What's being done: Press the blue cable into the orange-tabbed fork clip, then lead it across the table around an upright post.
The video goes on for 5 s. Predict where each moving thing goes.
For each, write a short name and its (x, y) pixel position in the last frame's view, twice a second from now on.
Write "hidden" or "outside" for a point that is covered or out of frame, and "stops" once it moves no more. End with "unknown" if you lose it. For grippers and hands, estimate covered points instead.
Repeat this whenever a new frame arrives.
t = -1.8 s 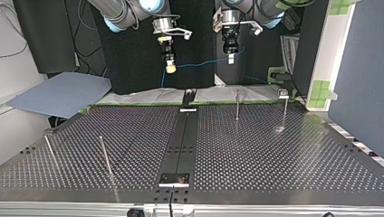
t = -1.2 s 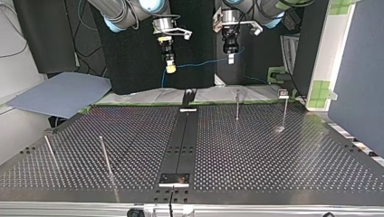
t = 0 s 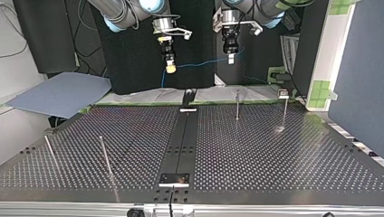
blue cable: (196, 65) (196, 65) (196, 65) (196, 65) (196, 65) (198, 64) (201, 61) (199, 61) (197, 58) (197, 66) (200, 74)
robot's left gripper: (231, 63) (231, 63) (231, 63) (231, 63) (231, 63) (231, 63) (231, 63) (226, 64) (224, 59) (226, 59) (230, 66)
robot's right gripper: (172, 69) (172, 69) (172, 69) (172, 69) (172, 69) (172, 69) (177, 63) (177, 63) (177, 63) (172, 68) (176, 79)

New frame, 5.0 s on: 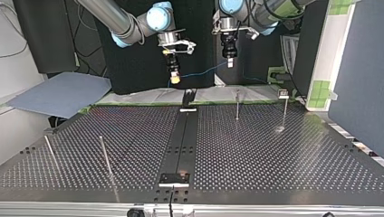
blue cable: (200, 74) (208, 74) (215, 74) (222, 76) (226, 81) (227, 84) (226, 85) (224, 86) (222, 86) stops
robot's left gripper: (230, 66) (239, 75) (246, 76) (254, 82) (258, 90) (259, 91) (256, 90) (255, 90) (254, 88) (255, 85) (254, 90)
robot's right gripper: (176, 79) (183, 78) (188, 76) (196, 76) (200, 82) (200, 85) (200, 88) (196, 89) (193, 88) (194, 88) (191, 90)

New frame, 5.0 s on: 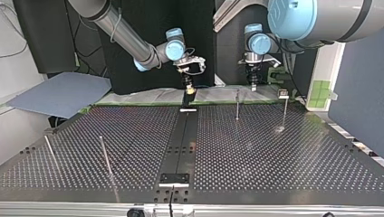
blue cable: (220, 87) (219, 89) (219, 89) (219, 89) (218, 90) (217, 91) (213, 97) stops
robot's left gripper: (254, 90) (253, 95) (254, 98) (252, 96) (252, 98) (249, 105) (249, 104) (250, 105) (251, 106) (252, 94) (251, 88)
robot's right gripper: (191, 90) (188, 91) (188, 91) (189, 91) (189, 92) (188, 96) (182, 101) stops

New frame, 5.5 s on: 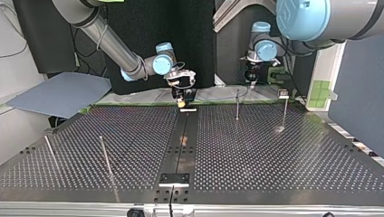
robot's left gripper: (251, 84) (248, 77) (241, 86) (243, 89) (243, 86) (241, 85) (239, 87) (241, 85) (241, 86) stops

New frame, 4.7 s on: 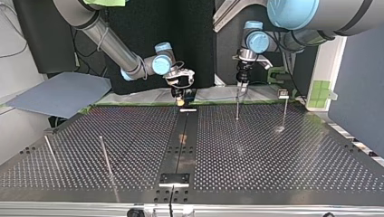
robot's left gripper: (242, 88) (241, 88) (239, 88) (227, 92) (216, 91) (217, 102) (224, 103) (226, 99) stops

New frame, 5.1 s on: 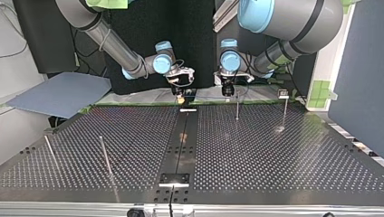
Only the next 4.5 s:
blue cable: (213, 98) (212, 99) (209, 102) (204, 109) (199, 117) (194, 125) (188, 132) (185, 138) (181, 143) (175, 152)
robot's left gripper: (228, 101) (228, 100) (226, 102) (225, 108) (222, 111) (221, 115) (220, 125) (216, 128) (215, 136) (211, 144)
robot's right gripper: (181, 99) (181, 99) (180, 102) (178, 108) (174, 115) (169, 125) (162, 131) (157, 135) (153, 139) (146, 145)

